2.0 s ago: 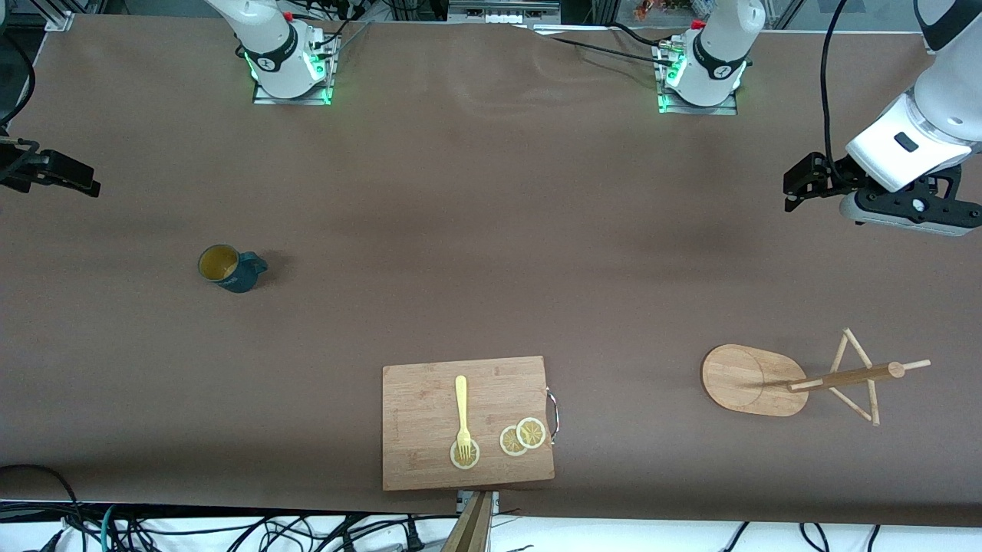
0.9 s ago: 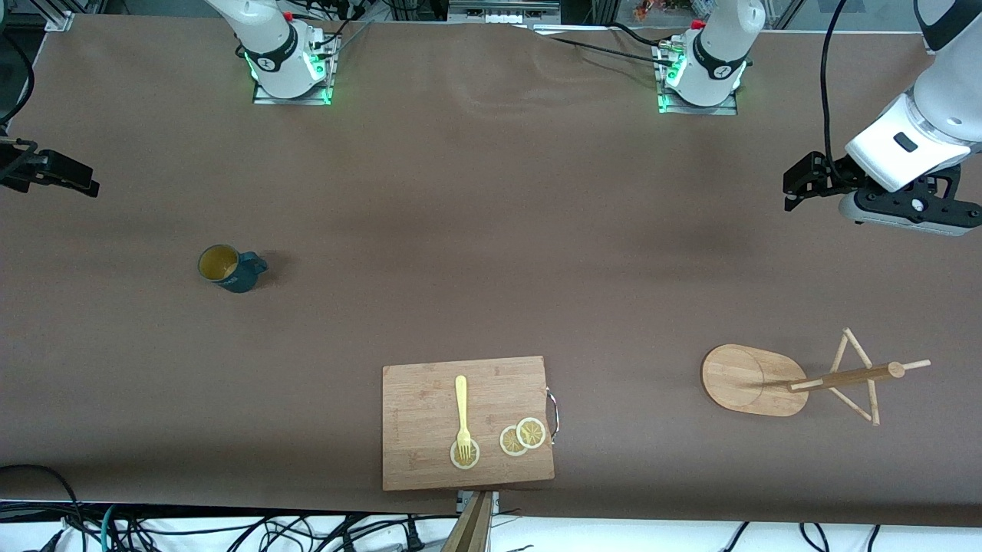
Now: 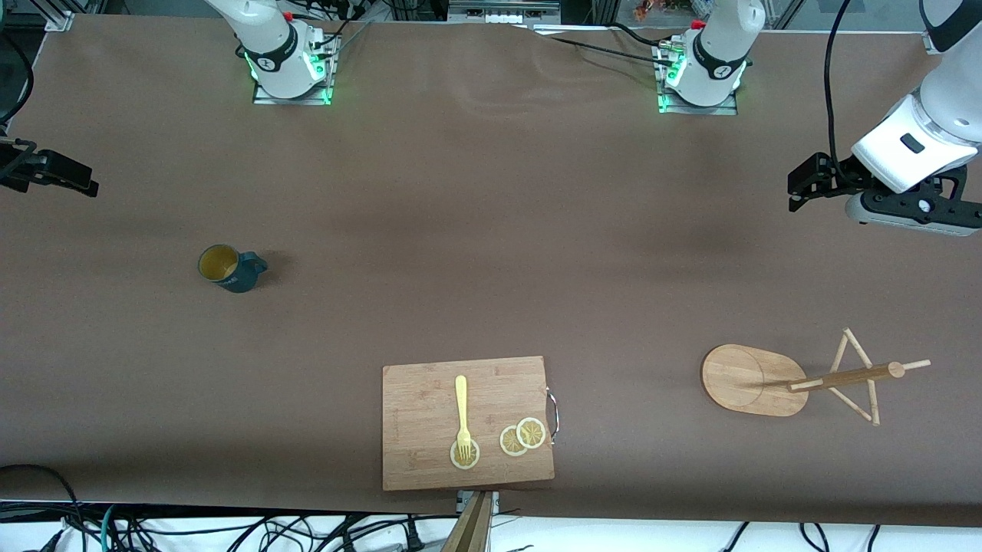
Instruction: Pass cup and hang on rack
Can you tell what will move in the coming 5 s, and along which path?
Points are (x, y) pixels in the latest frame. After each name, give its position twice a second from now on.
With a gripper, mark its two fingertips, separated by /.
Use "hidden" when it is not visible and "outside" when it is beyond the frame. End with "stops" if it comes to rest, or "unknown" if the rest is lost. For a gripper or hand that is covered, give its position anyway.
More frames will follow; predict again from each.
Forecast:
teal cup with yellow interior: (232, 268) (232, 268) (232, 268) (232, 268) (232, 268) (232, 268) (232, 268) (232, 268) (233, 270) (240, 276) (280, 293)
robot's right gripper: (28, 185)/(92, 190) (46, 201)/(107, 205) (69, 221)/(126, 226) (122, 255)/(172, 258) (146, 261)/(192, 263) (167, 270)/(211, 270) (172, 271)/(215, 270) (179, 270)/(218, 268) (194, 270)/(210, 269) (202, 271)/(204, 271) (239, 294)/(241, 294)

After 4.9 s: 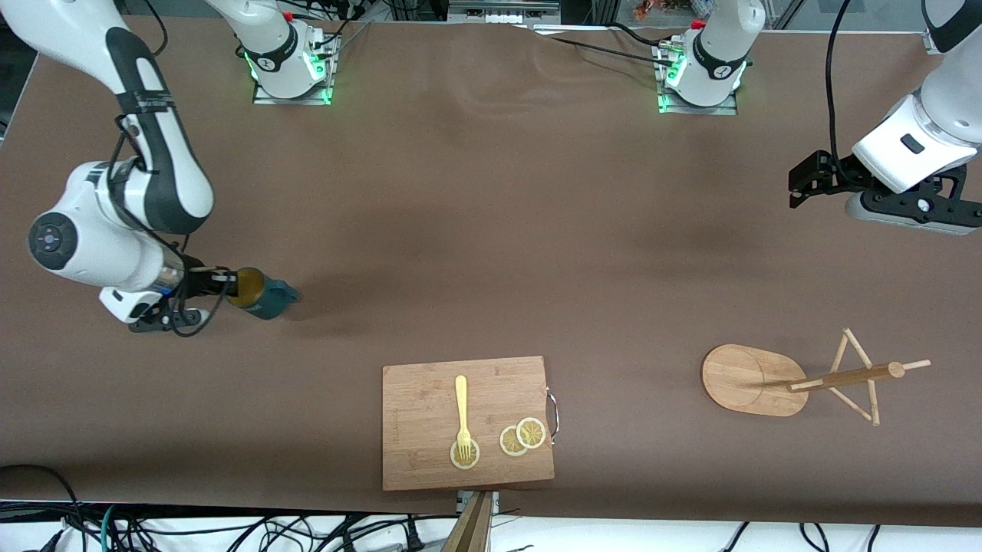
teal cup with yellow interior: (264, 293) (368, 293) (435, 271) (502, 249) (545, 235) (550, 235) stops
robot's left gripper: (794, 202)/(857, 212) (793, 199)/(856, 209) (791, 198)/(854, 209) (791, 198)/(854, 209) (785, 190)/(846, 201) (761, 166)/(817, 180) (728, 139)/(768, 170) (701, 185)/(718, 231) (664, 191)/(665, 238) (614, 219)/(612, 260) (595, 220)/(595, 259)
robot's right gripper: (229, 292)/(230, 292) (333, 290)/(335, 290) (451, 268)/(453, 268) (505, 241)/(507, 241) (527, 227)/(529, 227) (526, 227)/(539, 228) (495, 224)/(540, 226) (397, 259)/(447, 253) (283, 287)/(337, 277) (161, 272)/(221, 264) (52, 227)/(116, 224)

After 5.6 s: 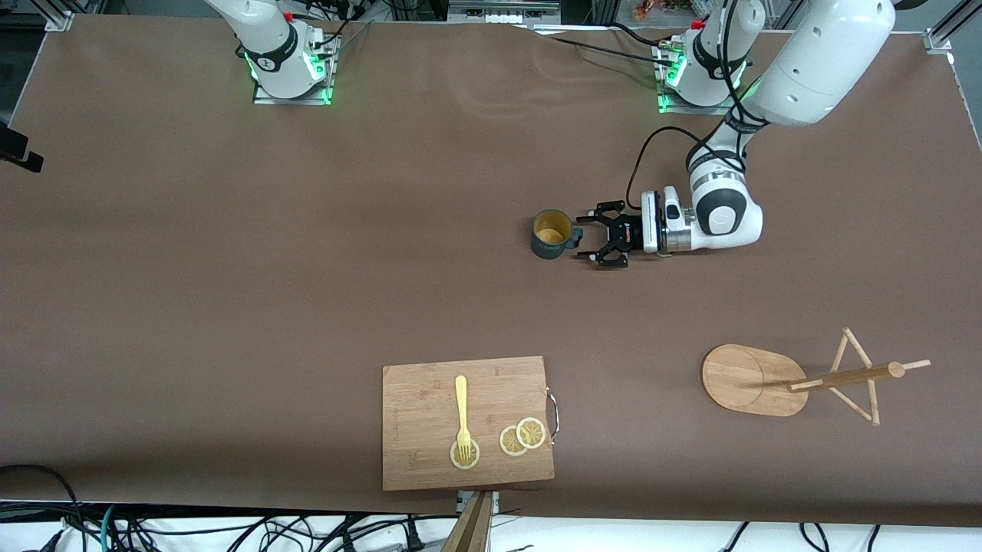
teal cup with yellow interior: (554, 235) (554, 235) (554, 232) (589, 219) (646, 216) (692, 222) (741, 244) (795, 279) (815, 306) (826, 317) (835, 328)
robot's left gripper: (577, 223)/(578, 254) (568, 236)/(568, 245) (567, 232)/(567, 241) (600, 213)/(599, 223) (661, 205)/(656, 213) (709, 211)/(702, 217) (748, 228)/(740, 233) (824, 260)/(814, 263) (828, 292)/(818, 293) (837, 297)/(826, 299) (845, 311)/(834, 311)
robot's right gripper: outside/(38, 166) outside/(60, 163) outside/(66, 162) stops

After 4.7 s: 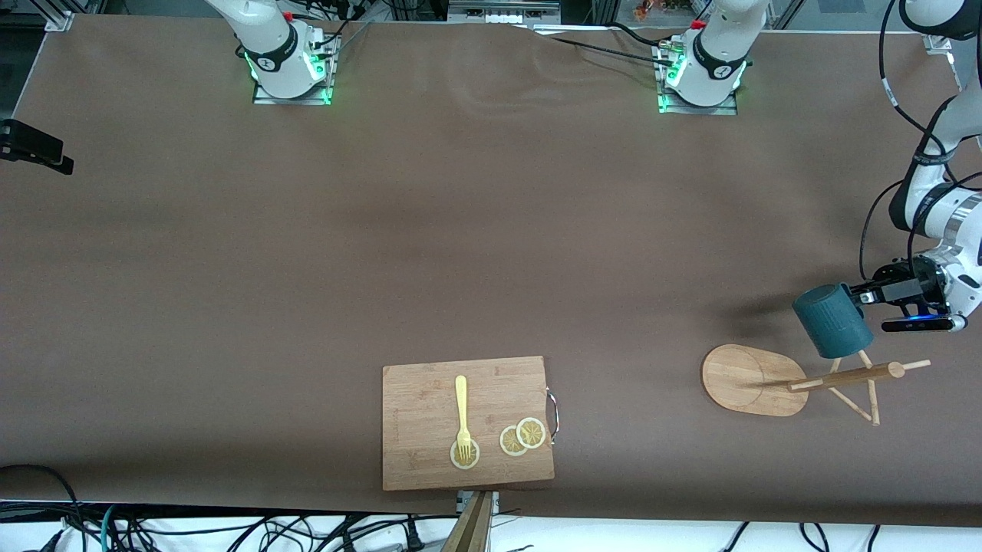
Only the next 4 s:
teal cup with yellow interior: (833, 320) (836, 333) (843, 336) (840, 341) stops
robot's left gripper: (846, 302)/(835, 303) (847, 314)/(837, 315) (860, 317)/(849, 318) (874, 316)/(847, 319) (890, 300)/(856, 307) (889, 264)/(892, 276) (855, 244)/(894, 257) (765, 230)/(823, 245) (771, 221)/(829, 235)

